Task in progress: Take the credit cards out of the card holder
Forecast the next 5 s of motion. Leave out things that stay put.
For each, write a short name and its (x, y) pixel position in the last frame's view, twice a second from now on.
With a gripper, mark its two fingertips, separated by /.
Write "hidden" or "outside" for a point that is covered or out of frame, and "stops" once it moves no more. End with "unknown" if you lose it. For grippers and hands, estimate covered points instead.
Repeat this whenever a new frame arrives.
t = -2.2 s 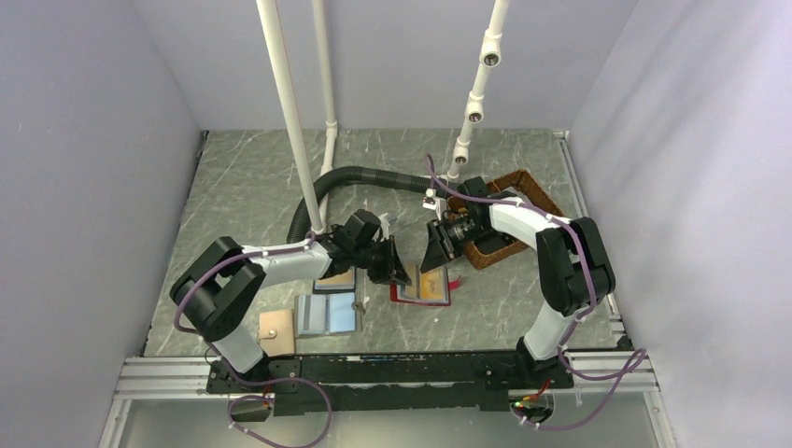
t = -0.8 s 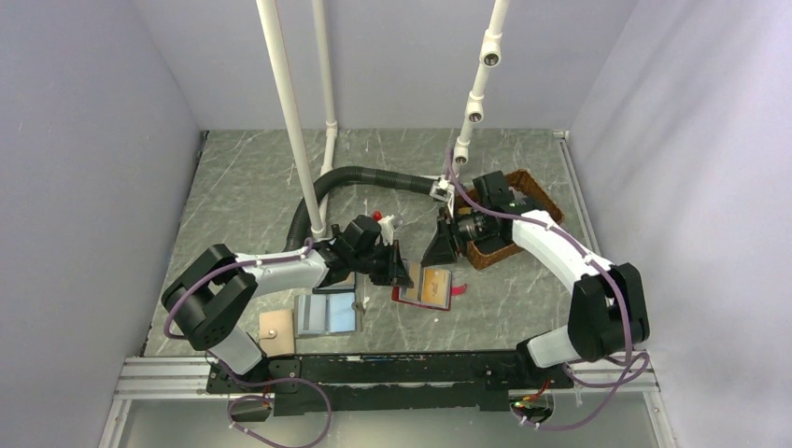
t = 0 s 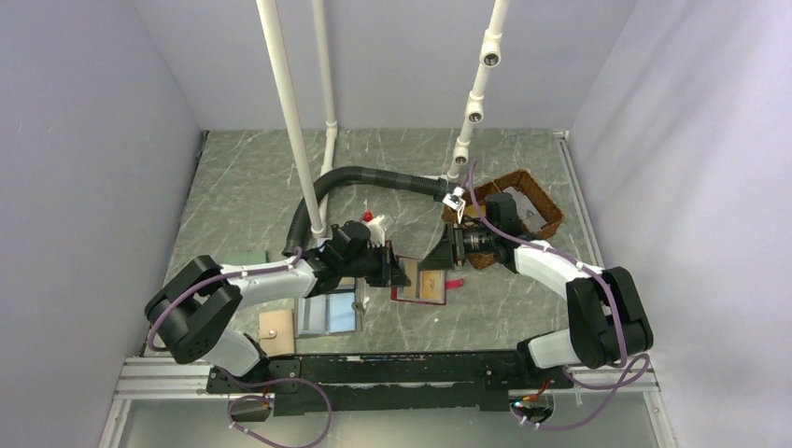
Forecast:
red card holder: (418, 281) (413, 271) (411, 266) (412, 262) (415, 259) (415, 258) (413, 262) (402, 266) (393, 278) (387, 286) (382, 287)
gold card with black stripe: (411, 277) (409, 268) (408, 263) (411, 260) (414, 257) (414, 256) (412, 261) (415, 263) (428, 253) (451, 235) (475, 217)
orange-gold credit card: (431, 283) (426, 274) (424, 269) (427, 266) (430, 262) (431, 261) (429, 266) (416, 268) (404, 275) (396, 280) (392, 283)
robot's left gripper: (409, 282)/(409, 282) (405, 272)/(405, 272) (408, 267)/(408, 267) (407, 265)/(407, 265) (413, 262)/(413, 262) (408, 259)/(409, 259) (403, 262)/(403, 262) (395, 265)/(395, 265) (382, 279)/(382, 279) (375, 285)/(375, 285) (376, 285)/(376, 285)
robot's right gripper: (419, 266)/(422, 262) (419, 265)/(421, 264) (419, 265)/(420, 265) (427, 253)/(429, 253) (423, 255)/(424, 256) (423, 255)/(423, 255) (421, 260)/(421, 260) (423, 263)/(423, 263) (430, 255)/(430, 255) (471, 231)/(471, 230) (506, 212)/(506, 212)

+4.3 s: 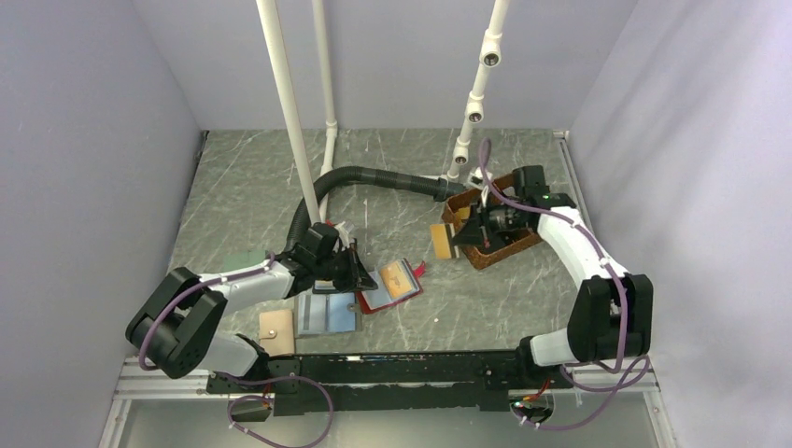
gold card with black stripe: (443, 240) (467, 223) (492, 205) (497, 189) (485, 191) (474, 202) (471, 210) stops
robot's left gripper: (376, 286)/(376, 286) (374, 286)/(374, 286) (373, 285)/(373, 285) (380, 276)/(380, 276) (377, 279)/(377, 279) (377, 278)/(377, 278) (376, 279)/(376, 279) (374, 277)/(374, 277) (361, 280)/(362, 281) (333, 268)/(348, 269) (313, 281)/(338, 270)
robot's right gripper: (452, 241)/(452, 241) (492, 221)/(492, 220) (510, 204)/(510, 204) (505, 193)/(505, 193) (489, 192)/(489, 192) (484, 201)/(484, 200) (483, 202)/(482, 198) (475, 201)/(476, 193) (467, 213)/(468, 207) (471, 242)/(474, 234) (459, 262)/(462, 253)

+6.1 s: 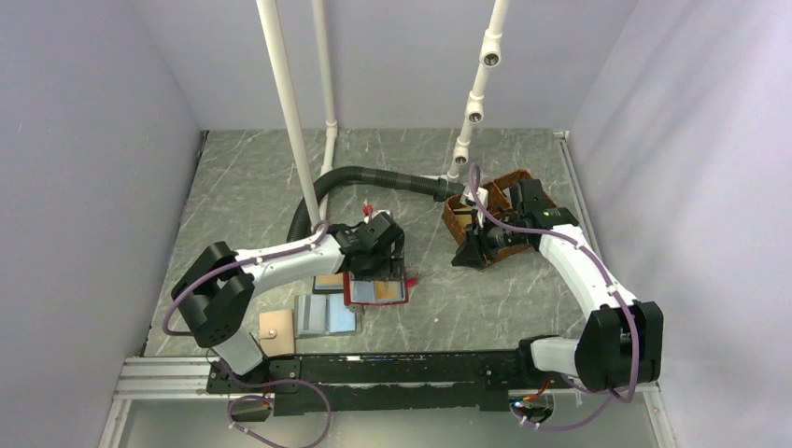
red card holder: (376, 283) (376, 283) (390, 287) (402, 290) (402, 290) (402, 290) (402, 290) (402, 290) (402, 289) (399, 286) (398, 282)
orange-gold credit card: (386, 283) (386, 283) (401, 285) (413, 286) (413, 286) (412, 285) (411, 284) (409, 283) (408, 280) (410, 276) (413, 272)
robot's left gripper: (371, 278)/(400, 278) (377, 283)/(403, 282) (399, 285)/(421, 284) (393, 289)/(416, 287) (396, 285)/(407, 282) (390, 290)/(399, 287) (392, 291)/(396, 290) (397, 293)/(398, 293) (398, 293)/(399, 292) (392, 287)/(400, 282) (397, 275)/(407, 268)
robot's right gripper: (452, 262)/(456, 253) (442, 262)/(445, 254) (434, 264)/(438, 258) (431, 266)/(435, 261) (421, 276)/(424, 275) (418, 281)/(421, 279) (418, 280)/(423, 279) (415, 284)/(418, 283) (415, 283)/(415, 283) (415, 277)/(415, 277) (419, 273)/(419, 273)

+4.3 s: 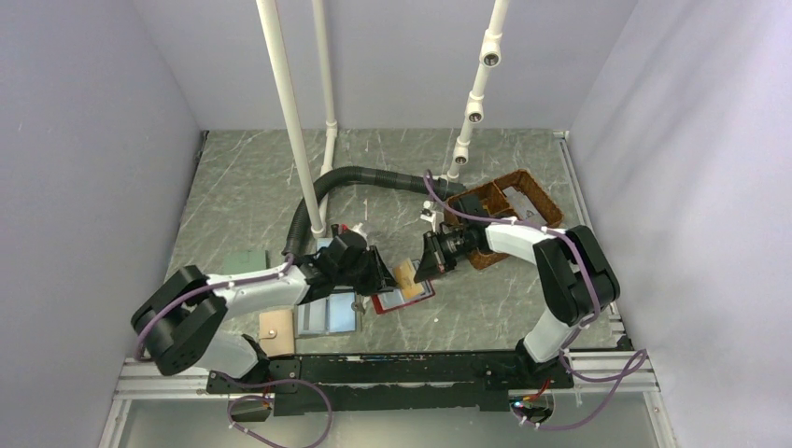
robot's left gripper: (393, 288)/(398, 285) (397, 278)/(405, 272) (398, 273)/(408, 266) (401, 267)/(412, 263) (399, 264)/(408, 260) (401, 268)/(408, 265) (401, 272)/(408, 267) (404, 273)/(410, 268) (402, 281)/(407, 276) (402, 284)/(406, 280) (402, 285)/(405, 282)
robot's right gripper: (415, 279)/(415, 279) (416, 275)/(416, 275) (420, 271)/(420, 271) (423, 266)/(423, 266) (424, 265)/(424, 265) (424, 267)/(424, 267) (422, 269)/(423, 269) (421, 269)/(421, 269) (419, 279)/(420, 279) stops

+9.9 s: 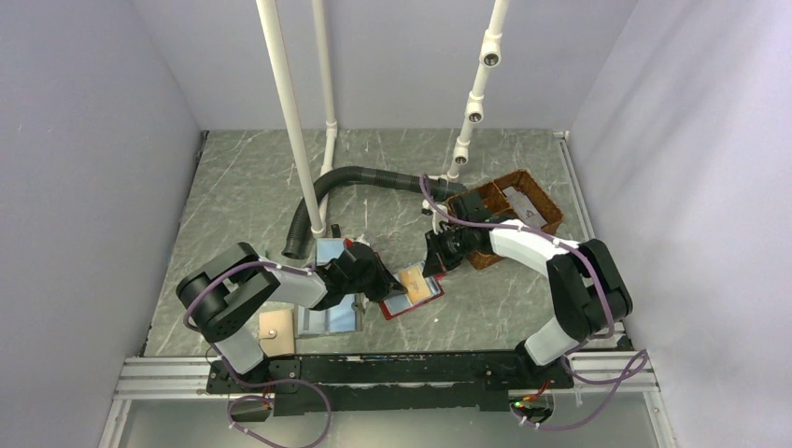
orange-gold credit card: (415, 285) (415, 285) (413, 285) (408, 287) (397, 290) (393, 290) (400, 291) (405, 292) (407, 290) (420, 282) (466, 253)
robot's left gripper: (406, 290)/(406, 290) (405, 290)/(408, 288) (404, 291)/(405, 290) (399, 293)/(399, 293) (385, 296)/(385, 296) (385, 293)/(385, 293) (396, 291)/(396, 291) (397, 294)/(397, 294) (397, 292)/(397, 292) (378, 274)/(400, 274) (369, 262)/(392, 259)
robot's right gripper: (424, 274)/(424, 274) (424, 279)/(424, 279) (421, 279)/(422, 279) (421, 279)/(422, 279) (418, 280)/(422, 278) (415, 289)/(420, 276) (424, 288)/(413, 262) (414, 281)/(403, 261) (407, 286)/(406, 284) (424, 274)/(424, 274) (474, 247)/(474, 246)

